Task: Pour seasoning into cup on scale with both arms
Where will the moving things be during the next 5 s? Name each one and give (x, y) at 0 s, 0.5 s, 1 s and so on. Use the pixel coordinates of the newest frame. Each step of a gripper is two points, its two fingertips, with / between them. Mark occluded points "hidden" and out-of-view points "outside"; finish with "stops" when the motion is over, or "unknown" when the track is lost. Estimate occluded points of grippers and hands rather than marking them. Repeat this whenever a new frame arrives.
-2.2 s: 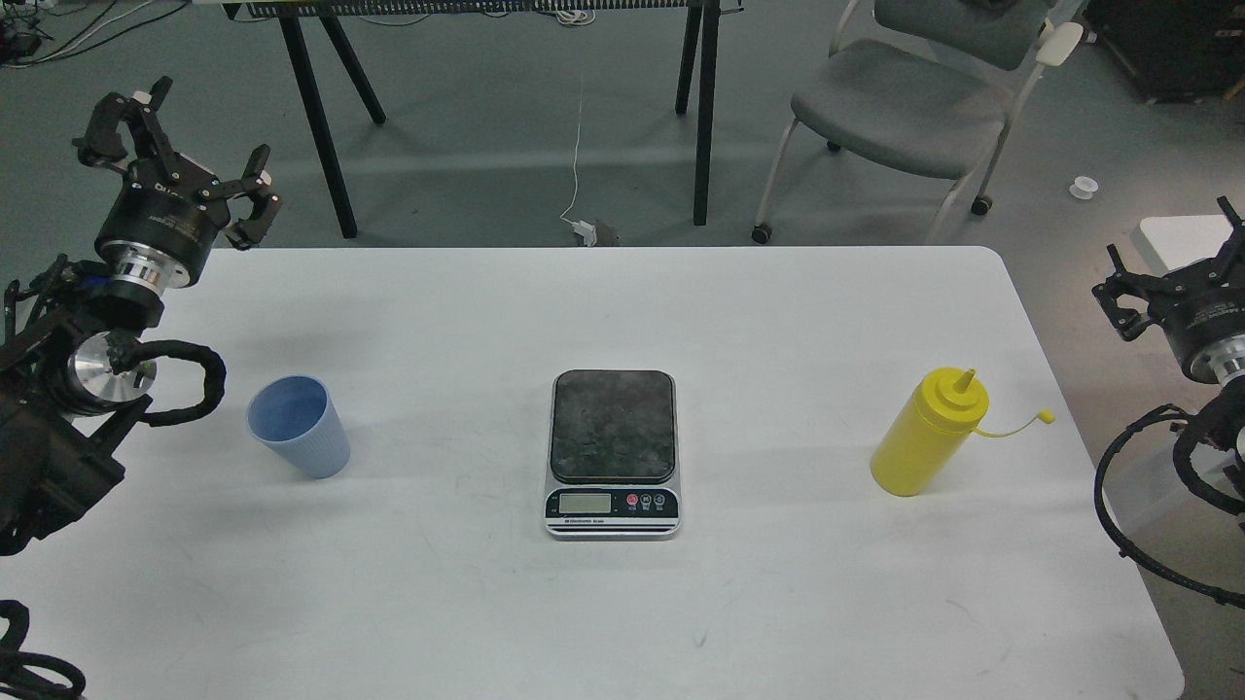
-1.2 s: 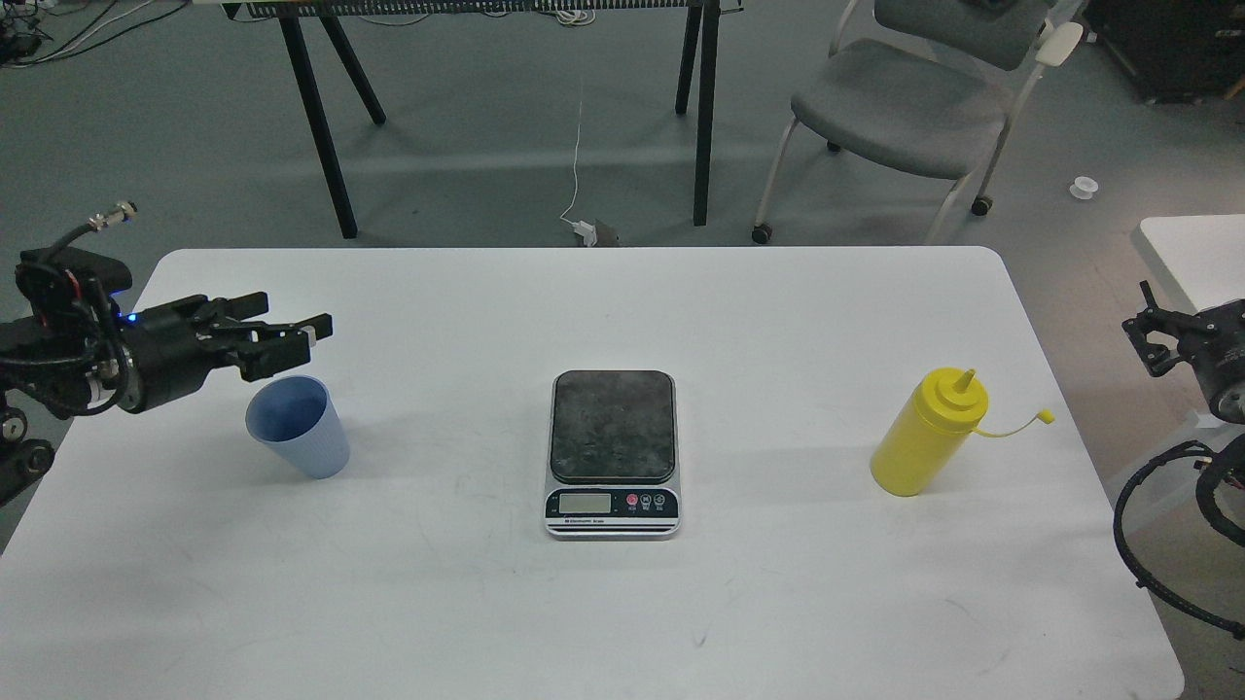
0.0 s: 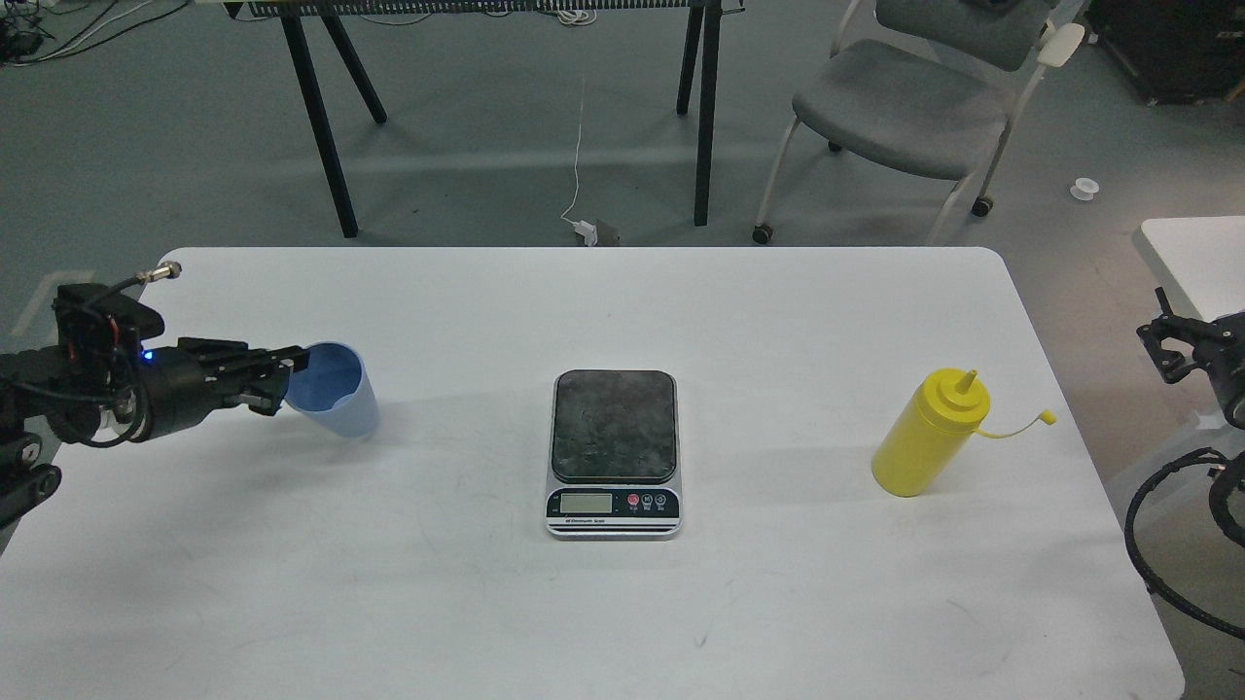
blue plastic cup: (333, 389) (445, 366) (550, 382) (633, 394) stops
yellow squeeze bottle: (928, 432) (928, 432) (928, 432) (928, 432) (928, 432) (928, 432) (928, 432) (928, 428) (933, 411) (958, 340) (929, 133)
robot's left gripper: (289, 376)/(289, 376) (525, 266)/(525, 265) (620, 342)/(617, 340) (632, 374)/(592, 331) (646, 210)/(591, 214) outside/(373, 34) (149, 3)/(254, 62) (174, 39)/(272, 96) (169, 35)/(268, 93) (137, 25)/(240, 84) (155, 96)/(251, 148)
robot's right gripper: outside/(1165, 288) outside/(1206, 292) outside/(1237, 283) outside/(1238, 289) outside/(1169, 359) (1135, 450)/(1043, 486) (1014, 460)/(931, 493) (979, 417)/(898, 447) (940, 382)/(886, 400) (962, 302)/(922, 316) (901, 70)/(868, 110)

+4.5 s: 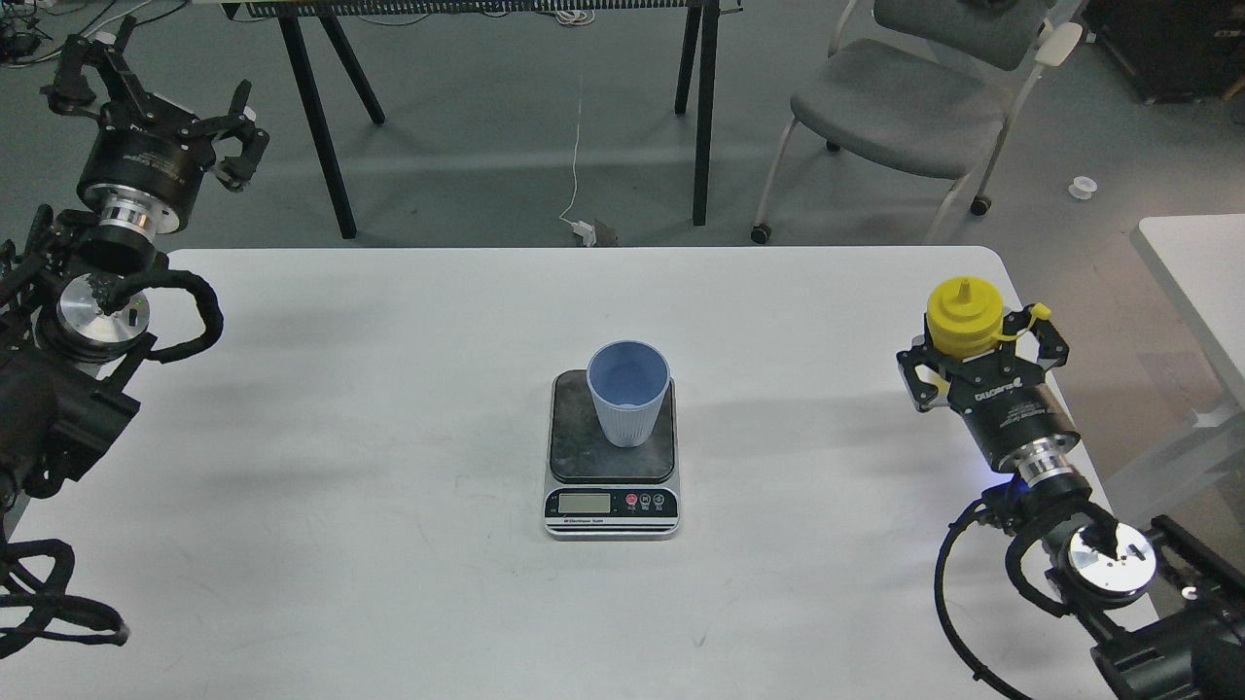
yellow squeeze bottle: (959, 338) (928, 129) (743, 122) (627, 188) (607, 234) (628, 235) (821, 202) (935, 259) (926, 376) (900, 400) (913, 411)
robot's left gripper: (137, 25)/(240, 84) (156, 99)/(251, 151) (185, 156)/(273, 203) (187, 155)/(275, 202) (188, 154)/(277, 201) (189, 154)/(277, 202) (193, 152)/(281, 200) (203, 143)/(291, 191) stops
robot's right gripper: (965, 296)/(925, 310) (898, 67)/(866, 108) (663, 107)/(676, 134) (563, 229)/(591, 216) (559, 268)/(585, 251) (572, 249)/(599, 236) (799, 120)/(799, 155) (931, 222)/(899, 256) (919, 341)/(882, 360) (911, 356)/(871, 376) (916, 363)/(860, 388)

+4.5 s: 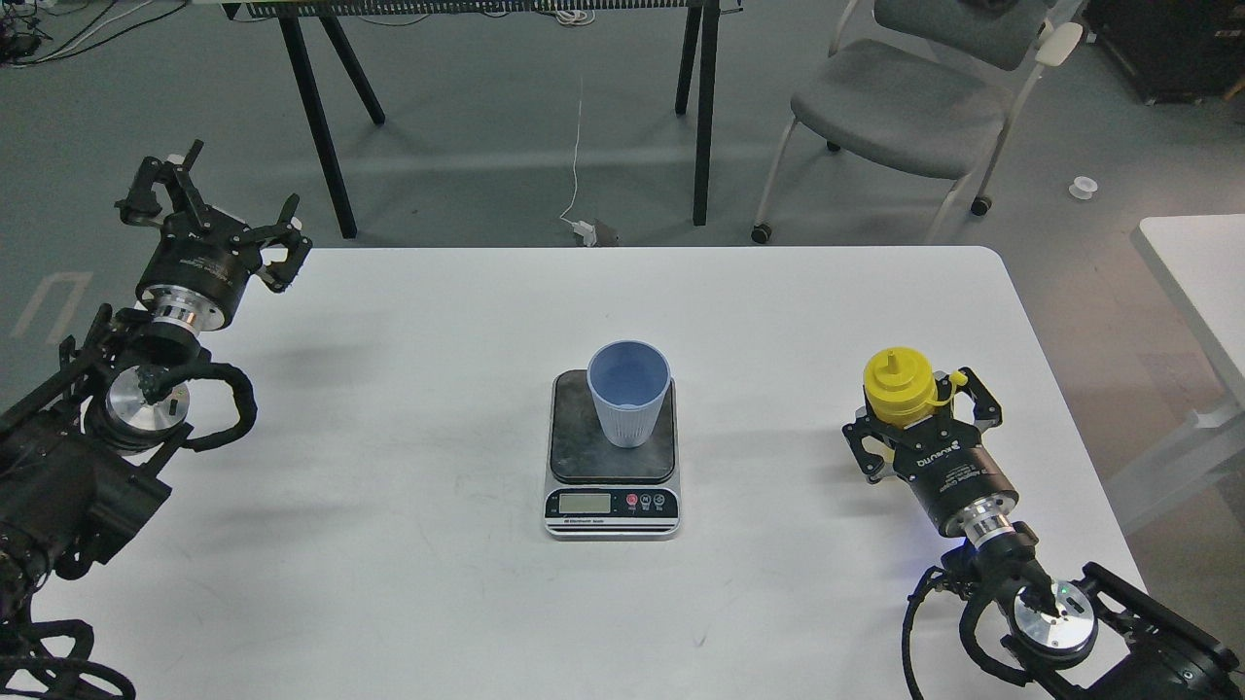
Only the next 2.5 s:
yellow squeeze bottle: (897, 404) (915, 411) (936, 420) stops
robot's right gripper: (908, 359)/(868, 379) (920, 362)/(862, 388) (965, 381)/(885, 410) (986, 430)/(905, 459) (1144, 422)/(1051, 463) outside/(1193, 201)

